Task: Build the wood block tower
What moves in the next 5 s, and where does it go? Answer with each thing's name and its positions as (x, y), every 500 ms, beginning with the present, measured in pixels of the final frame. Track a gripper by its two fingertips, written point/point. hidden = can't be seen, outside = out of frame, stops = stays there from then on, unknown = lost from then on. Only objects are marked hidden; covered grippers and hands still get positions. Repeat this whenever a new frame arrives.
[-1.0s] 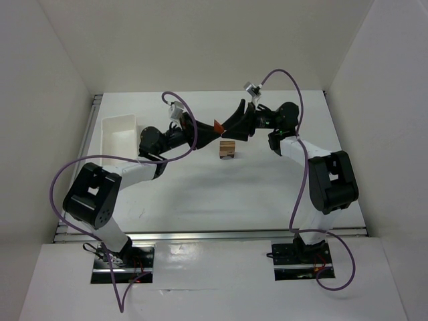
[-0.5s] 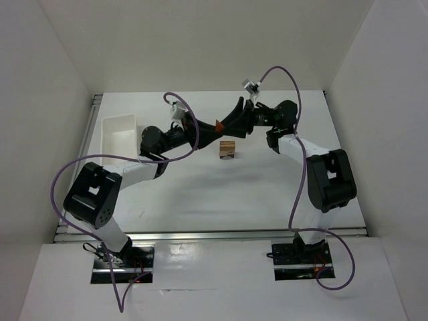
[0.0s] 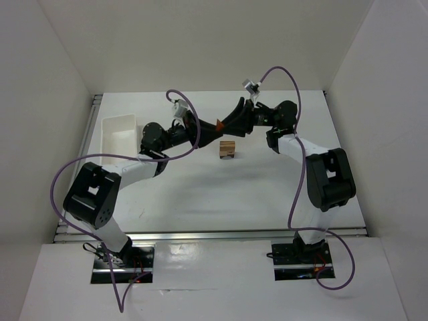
orange triangular roof block: (219, 126) (217, 126) (217, 127) (217, 125) (216, 124) (217, 124) (223, 124) (229, 124) (231, 132) (229, 136) (227, 140)
robot's left gripper: (221, 128)/(222, 133) (216, 128)/(219, 132) (216, 129)/(219, 133) (216, 128)/(220, 132) (215, 126)/(219, 131) (220, 134)/(220, 134) (212, 129)/(214, 132) (170, 122)/(190, 126) (144, 135)/(168, 133) (144, 139)/(168, 136) (145, 138)/(168, 136)
robot's right gripper: (219, 131)/(217, 126) (217, 130)/(216, 125) (217, 131)/(217, 126) (217, 129)/(217, 124) (217, 126)/(219, 121) (218, 124)/(219, 119) (220, 120)/(222, 116) (228, 112)/(231, 104) (230, 134)/(230, 127) (221, 143)/(221, 136) (224, 142)/(224, 135)

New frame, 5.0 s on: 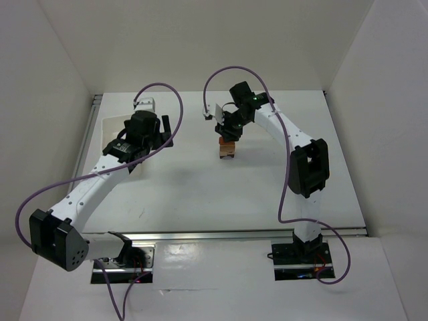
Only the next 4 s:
robot's left gripper: (145, 138)/(168, 136) (144, 138)/(168, 136) (143, 138)/(167, 136) (144, 137)/(167, 135) (144, 137)/(168, 135) (144, 135)/(167, 133) (134, 132)/(157, 127) stops
robot's right gripper: (224, 142)/(224, 135) (223, 142)/(224, 135) (224, 144)/(225, 137) (224, 144)/(225, 138) (224, 145)/(225, 136) (224, 148)/(226, 128) (259, 115)/(281, 113) (274, 125)/(293, 133) (277, 121)/(296, 129)

